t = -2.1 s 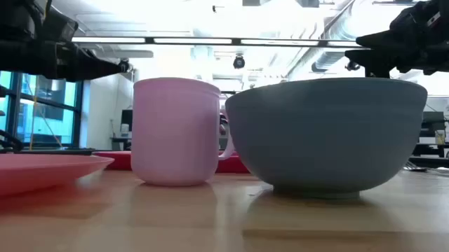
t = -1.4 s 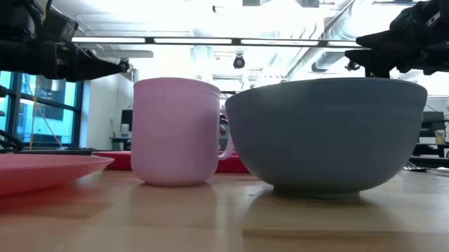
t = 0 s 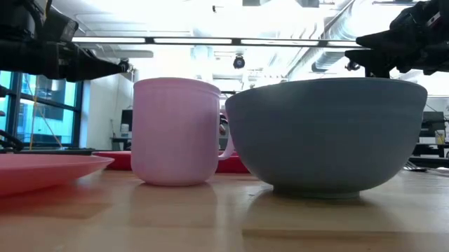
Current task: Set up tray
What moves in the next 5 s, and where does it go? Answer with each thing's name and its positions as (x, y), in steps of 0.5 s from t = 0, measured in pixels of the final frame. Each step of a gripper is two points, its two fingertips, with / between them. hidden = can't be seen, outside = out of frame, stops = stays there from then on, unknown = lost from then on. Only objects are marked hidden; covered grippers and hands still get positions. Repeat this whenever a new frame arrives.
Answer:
robot's left gripper: (124, 74)/(122, 74) (125, 74)/(123, 74) (125, 67)/(123, 64) (125, 67)/(123, 64) (125, 67)/(123, 63) (125, 56)/(124, 52) (114, 9)/(112, 4) outside outside outside outside
robot's right gripper: (355, 43)/(348, 53) (355, 43)/(348, 53) (355, 43)/(348, 53) (355, 43)/(348, 53) (356, 40)/(348, 52) (355, 18)/(348, 31) outside outside outside outside outside

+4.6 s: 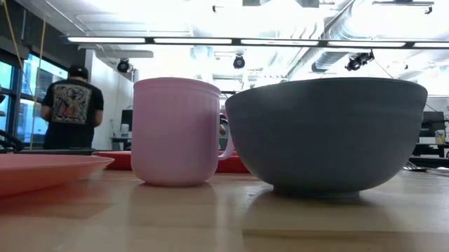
pink mug: (177, 132) (177, 132) (177, 132) (177, 132) (177, 132) (178, 132) (179, 133) (178, 126) (184, 86) (221, 40) (267, 52)
robot's right gripper: outside outside outside/(202, 16) (187, 12)/(180, 57) (166, 31)/(167, 73) (163, 89)/(168, 114) (165, 93)/(167, 107) (164, 95)/(164, 96) (174, 46)/(174, 46) (215, 8)/(215, 8) (261, 43)/(261, 43)

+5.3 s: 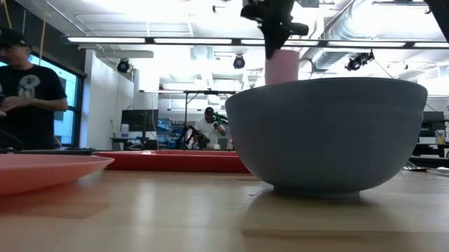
pink mug: (283, 70) (281, 94) (283, 99) hidden hidden hidden hidden hidden hidden hidden hidden
robot's right gripper: (270, 61)/(270, 61) (267, 90)/(267, 90) (280, 95)/(280, 95) (286, 102)/(286, 102) (271, 105)/(271, 105) (272, 113)/(272, 113) (269, 123)/(269, 123) (271, 123)/(271, 123) (269, 125)/(269, 125) (267, 130)/(267, 130) (266, 130)/(271, 131)

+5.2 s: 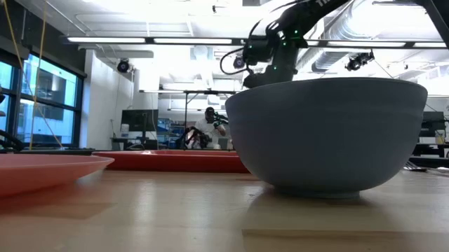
robot's right gripper: (265, 125)/(273, 127) (262, 83)/(270, 89) outside outside (129, 38)/(144, 64) (114, 67)/(129, 91) (110, 61)/(124, 83) (57, 86)/(85, 126) (107, 106)/(135, 132) (102, 124)/(133, 151) (75, 141)/(110, 171)

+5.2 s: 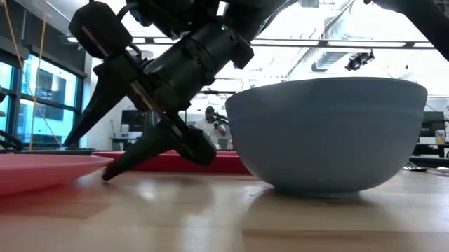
pink plate: (11, 173) (7, 172) (4, 172) (0, 172) (0, 170) (3, 164) (17, 142) (31, 120) (45, 120) (53, 142) (60, 160)
robot's left gripper: outside outside outside outside outside outside outside outside outside outside (31, 4)/outside
robot's right gripper: (69, 141)/(101, 169) (72, 144)/(87, 157) (68, 136)/(68, 137) (51, 113)/(78, 143) (10, 128)/(43, 168) (10, 134)/(20, 146) (14, 129)/(15, 129) (82, 40)/(82, 40) (136, 58)/(136, 58) (171, 49)/(171, 49) (181, 73)/(182, 74)

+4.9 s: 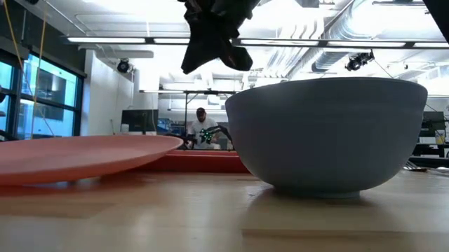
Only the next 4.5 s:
pink plate: (60, 160) (60, 160) (60, 160) (58, 160) (50, 159) (50, 116) (79, 58) (157, 57) (199, 89) (196, 123)
robot's left gripper: (35, 1)/outside outside outside outside outside outside outside outside stops
robot's right gripper: (183, 69)/(183, 69) (169, 106)/(182, 127) (171, 109)/(183, 132) (156, 123)/(169, 149) (118, 131)/(128, 149) (124, 108)/(124, 108) (150, 44)/(150, 45) (201, 37)/(201, 37) (224, 70)/(224, 70) (219, 101)/(219, 101)

